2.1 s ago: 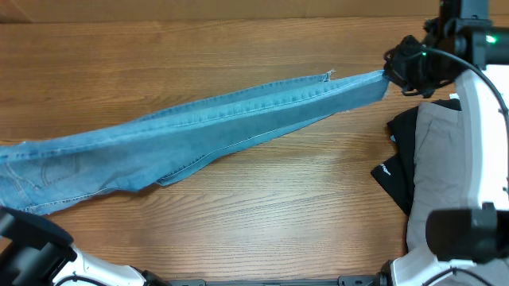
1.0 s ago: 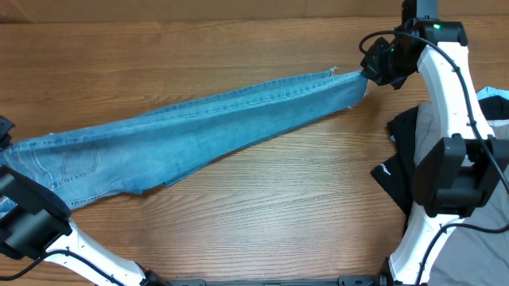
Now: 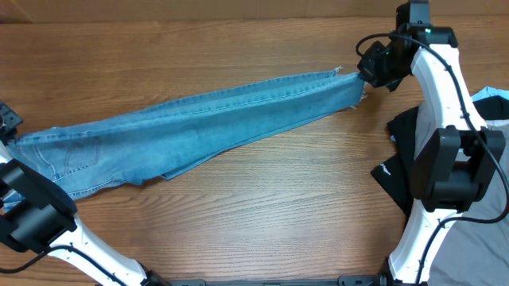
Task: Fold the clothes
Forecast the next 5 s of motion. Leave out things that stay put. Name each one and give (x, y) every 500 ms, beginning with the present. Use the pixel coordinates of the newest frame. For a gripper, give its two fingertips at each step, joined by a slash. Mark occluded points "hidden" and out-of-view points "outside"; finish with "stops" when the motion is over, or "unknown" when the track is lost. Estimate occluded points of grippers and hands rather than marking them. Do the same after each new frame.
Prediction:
blue jeans: (165, 138) (169, 137) (170, 136) (169, 133) (172, 132) (177, 131) (186, 131) (196, 130) (203, 129) (202, 129) (198, 128)
robot's left gripper: outside/(1, 140) outside/(18, 138) outside/(33, 135) outside/(30, 104) (2, 131)/(35, 100) (5, 135)/(38, 103) outside/(33, 108) (41, 137)/(71, 121) (71, 130)/(71, 129) (64, 129)/(65, 129) (60, 130)/(61, 129)
robot's right gripper: (362, 76)/(362, 76) (354, 53)/(364, 64) (366, 77)/(388, 93) (346, 96)/(361, 106) (341, 96)/(352, 104) (359, 96)/(359, 96) (391, 76)/(407, 90) (339, 89)/(356, 99) (331, 95)/(348, 103) (334, 111)/(350, 119) (324, 121)/(339, 130)

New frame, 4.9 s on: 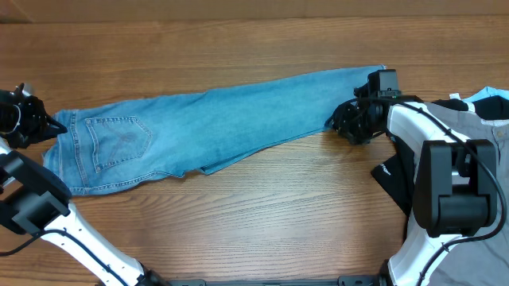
blue jeans: (200, 129) (188, 127) (188, 131) (188, 135) (188, 135) (188, 135) (188, 135) (188, 135) (189, 135) (189, 137) (185, 141)
robot's left gripper: (63, 131)/(64, 130) (44, 127)/(44, 126) (46, 164)/(57, 155) (25, 190)/(49, 167) (52, 205)/(66, 189) (2, 163)/(13, 150) (40, 171)/(55, 156) (33, 192)/(34, 190) (40, 195)/(57, 175) (59, 200)/(59, 200) (45, 212)/(45, 212)
robot's right gripper: (326, 125)/(339, 132) (332, 124)/(332, 124) (338, 123)/(339, 124) (333, 117)/(344, 126) (333, 119)/(345, 128) (333, 118)/(345, 128) (333, 119)/(346, 129) (334, 120)/(346, 130) (371, 81)/(388, 94) (372, 84)/(388, 97) (376, 69)/(393, 78)

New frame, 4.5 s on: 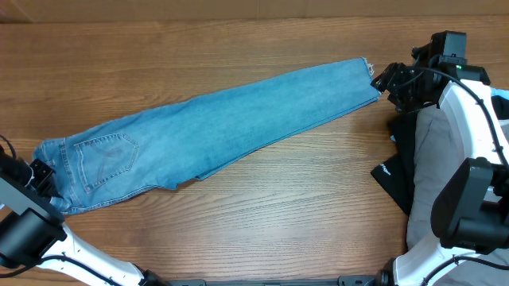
blue jeans: (189, 137) (185, 141) (181, 145) (181, 147) (200, 150) (199, 158) stops
robot's left gripper: (59, 200)/(59, 200) (45, 212)/(45, 212) (46, 210)/(47, 209) (47, 206)/(48, 206) (54, 198)/(54, 198) (40, 225)/(51, 210) (28, 237)/(45, 211) (48, 210)/(57, 195) (36, 206)/(49, 185) (51, 200)/(63, 185) (56, 202)/(56, 202)
robot's right gripper: (372, 84)/(388, 97) (376, 69)/(393, 78) (358, 86)/(371, 93) (360, 100)/(360, 100) (384, 113)/(384, 114) (384, 114)/(385, 114) stops

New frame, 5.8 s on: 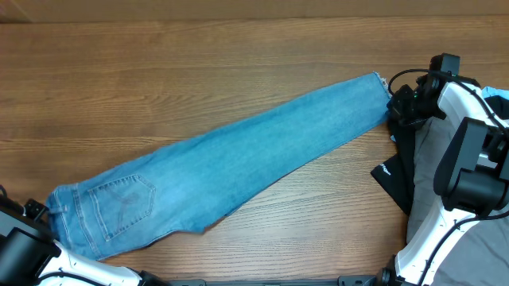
blue jeans: (208, 175) (211, 176) (213, 177) (215, 177) (215, 177) (215, 177) (220, 177) (229, 176) stops
robot's left gripper: (56, 243)/(56, 243) (41, 261)/(58, 240) (10, 188)/(12, 186) (84, 145)/(84, 145) (111, 179)/(111, 179) (83, 149)/(92, 144) (115, 132)/(129, 127) (136, 175)/(141, 173) (130, 165)/(130, 165) (110, 136)/(115, 133) (91, 119)/(107, 111)
robot's right gripper: (388, 114)/(388, 114) (388, 114)/(389, 114) (393, 116)/(393, 116) (400, 89)/(410, 100) (329, 113)/(341, 120) (311, 140)/(317, 142) (319, 151)/(321, 153) (339, 153)/(339, 154) (348, 131)/(351, 133) (309, 136)/(317, 140) (262, 186)/(274, 189)

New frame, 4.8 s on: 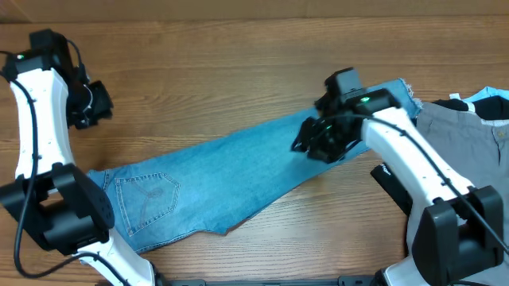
robot's left gripper: (98, 121)/(111, 114) (108, 135)/(119, 130) (145, 180)/(155, 176) (145, 199)/(154, 196) (144, 199)/(154, 195) (144, 199)/(154, 195) (144, 199)/(154, 195) (144, 200)/(154, 196) (134, 173)/(146, 168) (103, 191)/(113, 183) (123, 238)/(131, 222)
robot's right gripper: (289, 152)/(304, 158) (241, 214)/(253, 217) (234, 215)/(253, 221) (231, 215)/(237, 218) (239, 214)/(248, 217) (250, 221)/(261, 222) (230, 234)/(241, 235) (230, 235)/(233, 235) (234, 219)/(245, 218) (229, 197)/(240, 196) (237, 192)/(248, 191)

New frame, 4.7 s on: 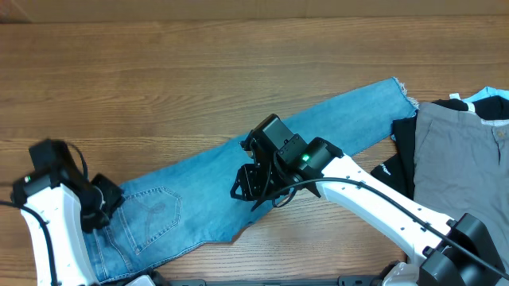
blue jeans: (230, 183) (228, 183) (218, 157) (196, 119) (186, 106) (187, 106) (212, 109) (253, 114) (294, 119) (291, 118) (263, 115)
robot's left gripper: (112, 216)/(121, 204) (123, 238)/(132, 220) (120, 219)/(130, 202) (48, 117)/(69, 96) (71, 115)/(91, 97) (80, 105)/(108, 90) (84, 114)/(112, 99) (85, 119)/(113, 104) (86, 122)/(114, 107) stops
robot's right gripper: (233, 196)/(244, 195) (241, 186)/(252, 186) (244, 181)/(256, 181) (245, 179)/(257, 179) (313, 128)/(322, 134) (360, 140)/(374, 155) (350, 139)/(358, 147) (366, 141)/(366, 141) (473, 83)/(473, 83) (380, 56)/(380, 56) (255, 68)/(256, 68)

